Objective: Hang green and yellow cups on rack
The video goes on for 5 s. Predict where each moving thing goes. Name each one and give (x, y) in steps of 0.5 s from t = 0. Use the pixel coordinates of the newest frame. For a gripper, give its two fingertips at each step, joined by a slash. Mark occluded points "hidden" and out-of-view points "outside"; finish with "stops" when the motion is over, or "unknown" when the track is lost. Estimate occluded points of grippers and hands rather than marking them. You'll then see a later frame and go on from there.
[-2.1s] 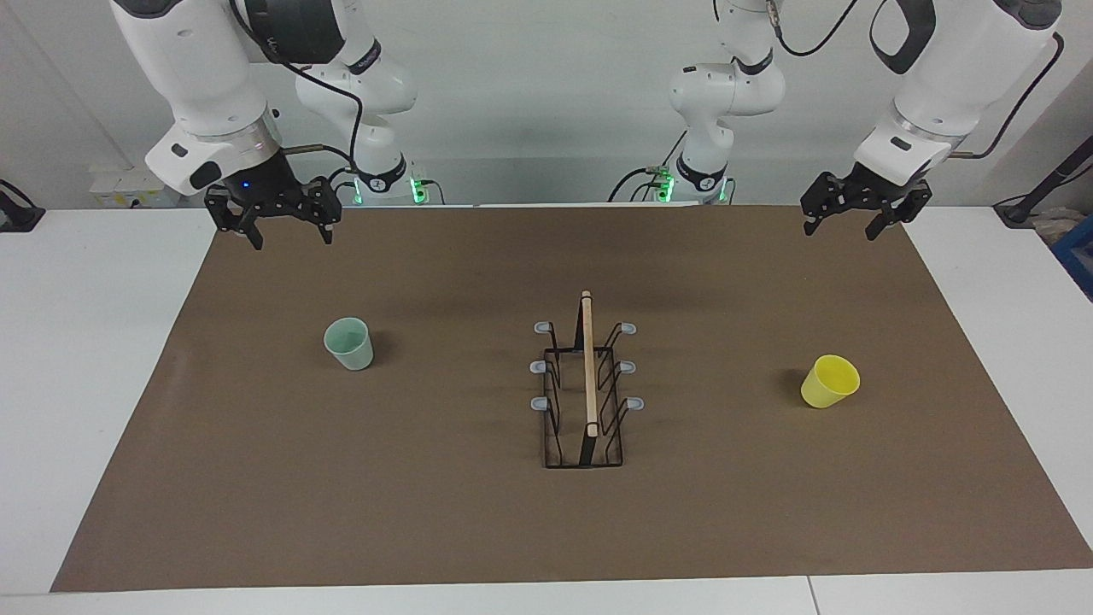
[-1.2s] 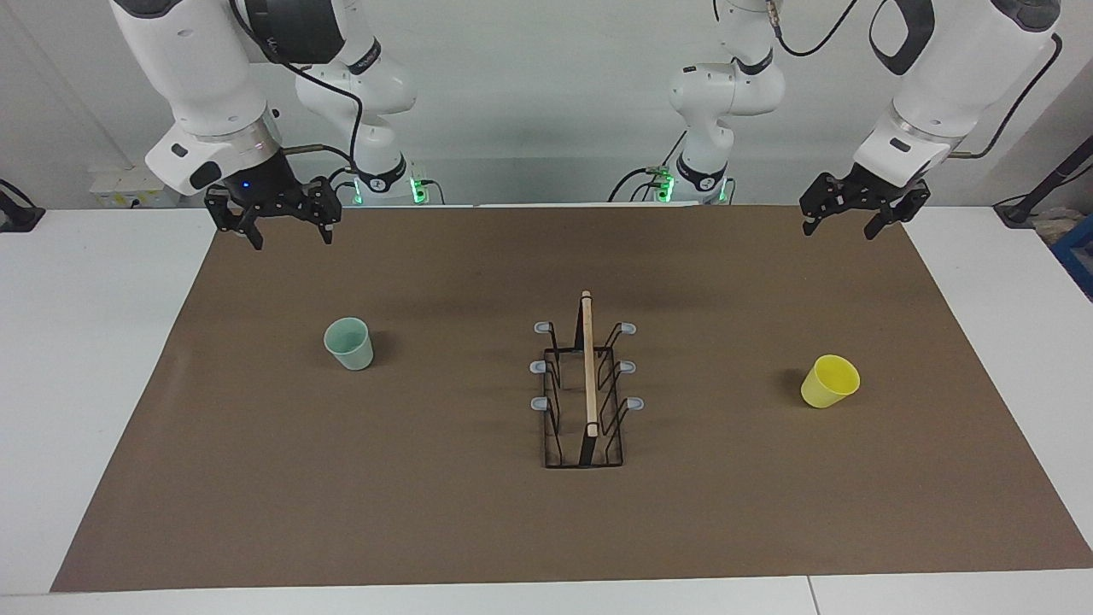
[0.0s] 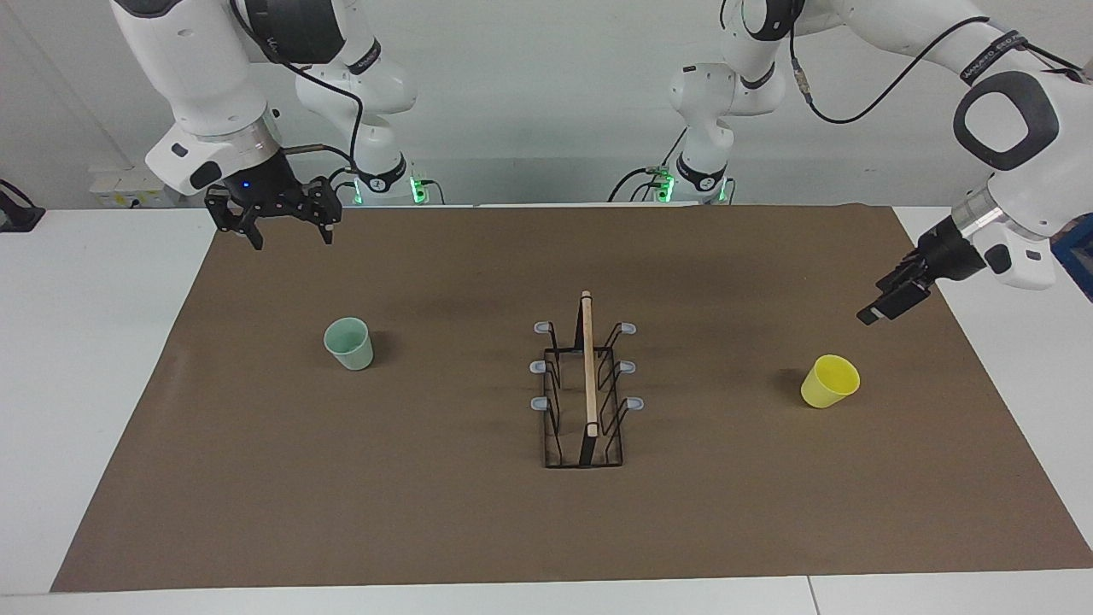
yellow cup: (830, 381) (830, 381) (830, 381) (830, 381) (830, 381) (830, 381) (829, 383) (820, 391) (809, 393) (807, 374) (778, 363)
robot's left gripper: (865, 312)/(885, 285) (880, 367)/(879, 323) (904, 412)/(891, 366) (925, 414)/(900, 369) (898, 400)/(865, 359) (868, 400)/(829, 366) (852, 408)/(810, 376) (837, 419)/(795, 389) (827, 421)/(796, 398) (829, 407)/(805, 382) (778, 392)/(777, 367)
robot's right gripper: (262, 244)/(326, 239) (271, 262)/(335, 253) (324, 299)/(383, 285) (354, 342)/(406, 327) (354, 350)/(402, 334) (367, 354)/(408, 335) (359, 362)/(390, 333) (364, 368)/(383, 334) (365, 369)/(379, 334) (362, 371)/(373, 334) (362, 375)/(367, 337)

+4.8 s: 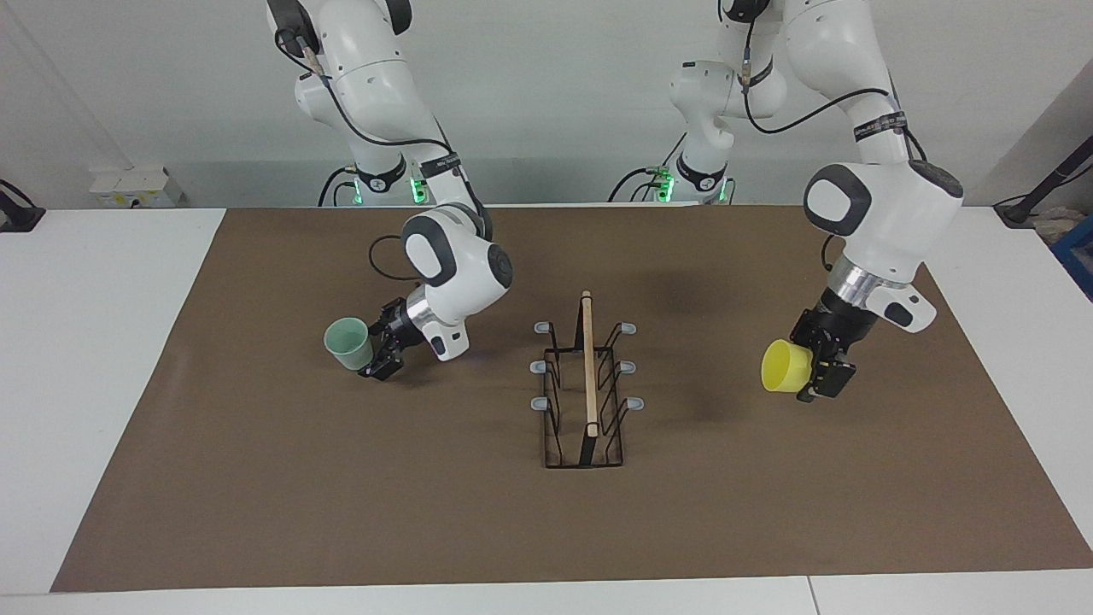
green cup: (348, 343) (347, 343) (348, 343) (348, 343) (348, 343) (348, 343) (344, 342) (341, 338) (342, 337) (352, 337) (380, 323)
yellow cup: (789, 367) (755, 354) (676, 328) (650, 315) (654, 320) (638, 325) (627, 339) stops
robot's left gripper: (802, 399)/(792, 374) (727, 379)/(739, 355) (671, 358)/(694, 338) (643, 342)/(669, 325) (650, 350)/(675, 333) (635, 349)/(660, 332) (619, 341)/(655, 318) (653, 348)/(697, 325) (722, 340)/(774, 327) (787, 297)/(842, 297) (815, 261)/(873, 264)
robot's right gripper: (361, 374)/(368, 336) (369, 375)/(371, 337) (381, 369)/(380, 331) (381, 365)/(377, 328) (373, 369)/(368, 331) (358, 369)/(354, 331) (344, 370)/(343, 331) (340, 366)/(340, 336) (339, 366)/(341, 339) (359, 367)/(369, 342) (393, 338)/(409, 314)

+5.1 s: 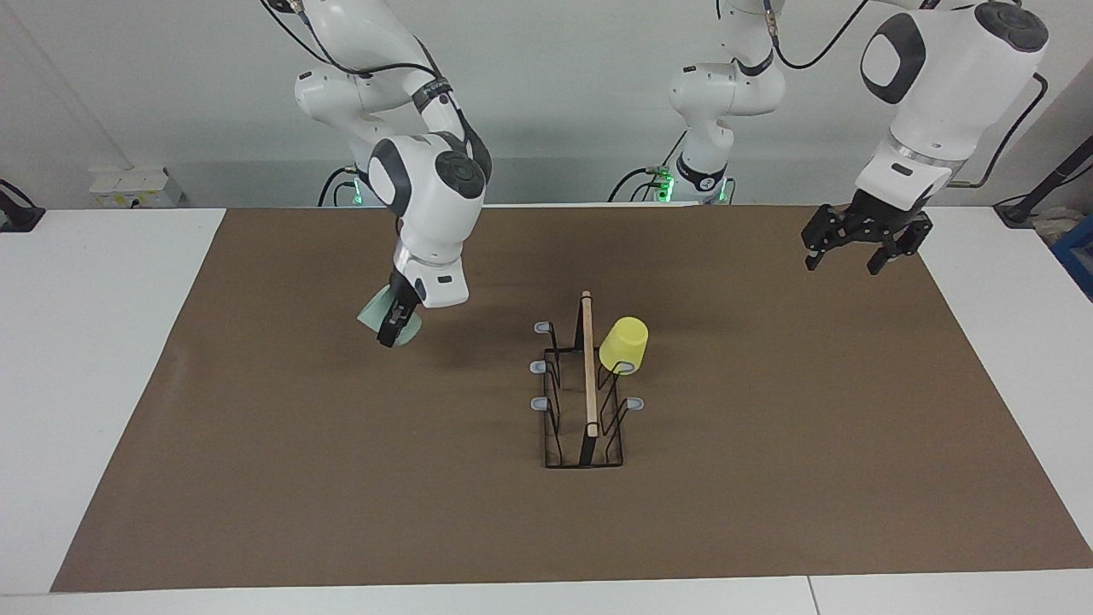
green cup: (389, 318) (436, 312) (486, 303) (504, 299) (528, 297) (552, 296) (547, 314) (551, 318) (548, 337) stops
robot's right gripper: (404, 334)/(422, 310) (454, 337)/(473, 311) (484, 333)/(507, 302) (501, 331)/(526, 296) (544, 319)/(568, 287) (553, 331)/(575, 303) (549, 336)/(570, 309) (556, 335)/(577, 308) (553, 356)/(573, 330) (541, 361)/(570, 325) (543, 344)/(576, 307)

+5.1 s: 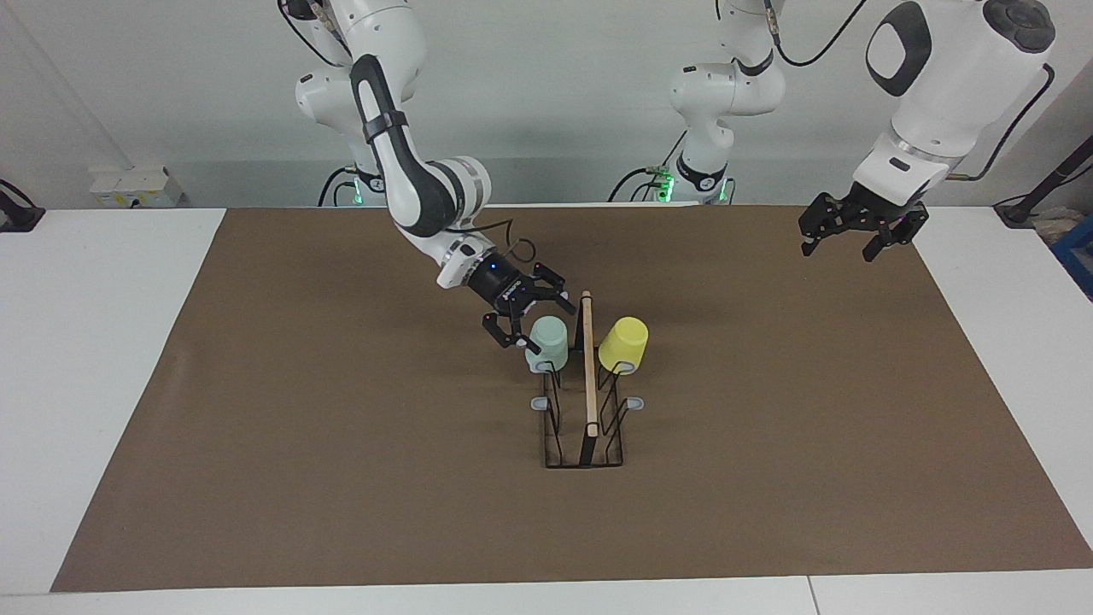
robot's right gripper: (545, 338)/(578, 301) (511, 346)/(540, 308) (460, 353)/(473, 314) (404, 334)/(410, 290) (371, 305)/(394, 259) (359, 293)/(397, 253) (345, 244)/(393, 215) (325, 247)/(376, 222) (305, 249)/(360, 226) stops

